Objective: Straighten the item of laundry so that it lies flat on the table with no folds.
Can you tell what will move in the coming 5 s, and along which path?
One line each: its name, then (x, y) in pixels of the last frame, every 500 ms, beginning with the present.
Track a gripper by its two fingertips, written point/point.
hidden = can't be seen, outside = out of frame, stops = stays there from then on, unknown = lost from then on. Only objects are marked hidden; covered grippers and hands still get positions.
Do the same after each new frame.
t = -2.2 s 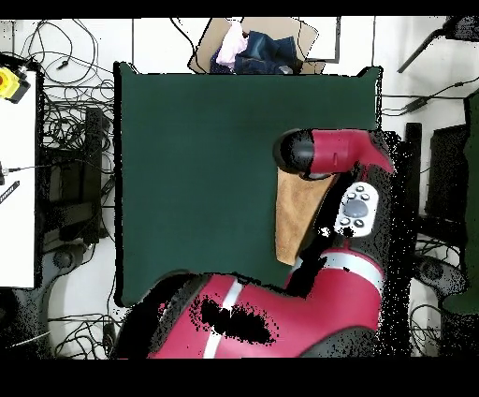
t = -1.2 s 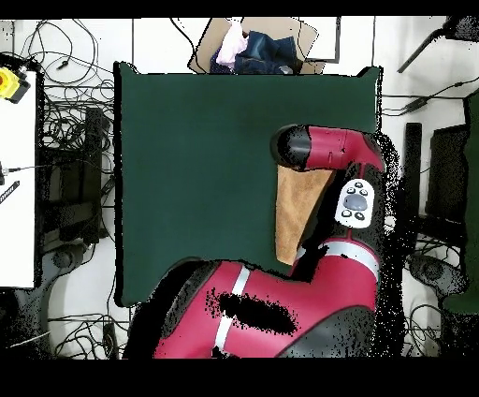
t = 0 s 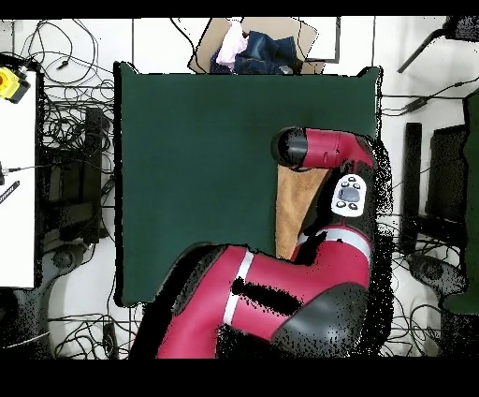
gripper: (308, 145)/(320, 144) (306, 138)/(320, 137) (303, 166)/(317, 165) (295, 186)/(310, 184) (288, 183)/(302, 180) (280, 171)/(294, 167) (277, 174)/(289, 171) (278, 170)/(290, 167) (287, 165)/(288, 165) stops

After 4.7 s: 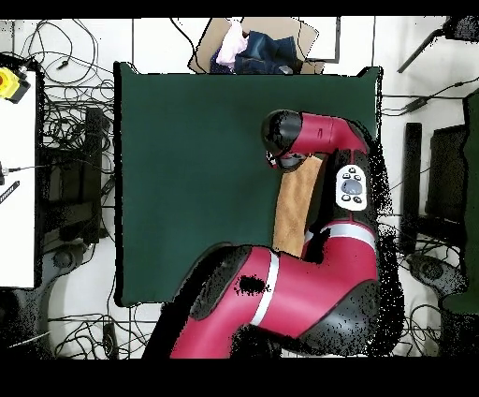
tan towel: (309, 206) (305, 198) (299, 185) (292, 172) (289, 170) (295, 178) (299, 185) (304, 174) (296, 130) (294, 63) (289, 43)
gripper: (288, 165)/(288, 164) (292, 165)/(292, 165) (304, 155)/(304, 155) (311, 144)/(311, 144) (310, 144)/(310, 144) (309, 159)/(309, 159) (317, 171)/(317, 171) (333, 149)/(333, 149) (328, 96)/(328, 96) outside outside

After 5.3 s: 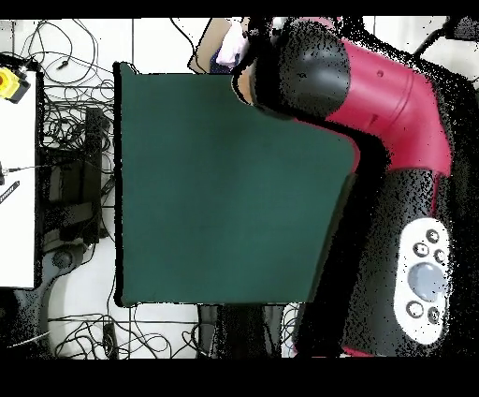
tan towel: (281, 52) (275, 66) (281, 74) (296, 90) (314, 116) (314, 133) (309, 147) (310, 160) (321, 149) (327, 120) (328, 112)
gripper: (303, 14)/(304, 14) (282, 44)/(282, 44) (283, 58)/(283, 58) (301, 74)/(301, 74) (339, 124)/(339, 124) (334, 151)/(334, 151) (314, 176)/(314, 176) (335, 187)/(335, 187) (357, 138)/(357, 138) (341, 92)/(357, 89) (330, 100)/(345, 97)

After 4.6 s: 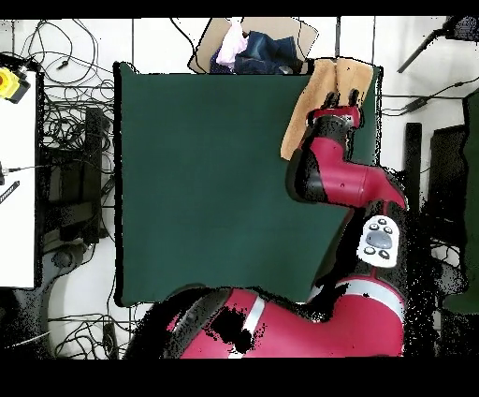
gripper: (337, 93)/(353, 90) (330, 102)/(346, 98) (329, 138)/(344, 134) (340, 188)/(356, 183) (363, 160)/(382, 155) (343, 112)/(364, 113) (301, 81)/(321, 81) (290, 60)/(309, 60) (298, 74)/(316, 73) (291, 103)/(306, 101) (281, 116)/(295, 112)

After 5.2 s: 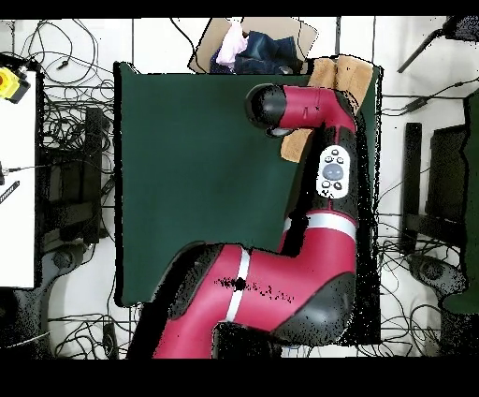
gripper: (280, 118)/(293, 114) (281, 126)/(293, 122) (291, 138)/(303, 133) (304, 147)/(318, 142) (307, 149)/(320, 143) (303, 161)/(315, 155) (301, 171)/(313, 166) (300, 169)/(312, 163) (302, 165)/(314, 161) (303, 164)/(309, 162) (305, 163)/(305, 163)

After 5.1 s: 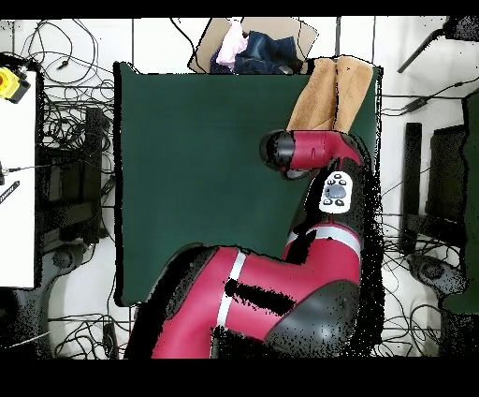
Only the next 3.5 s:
tan towel: (326, 112) (326, 112) (326, 113) (324, 130) (317, 146) (311, 160) (303, 180) (295, 201)
gripper: (305, 163)/(305, 163) (305, 163)/(305, 163) (308, 165)/(308, 165) (312, 179)/(312, 179) (298, 203)/(298, 203) (291, 212)/(291, 212) (284, 233)/(284, 233) (277, 253)/(277, 253)

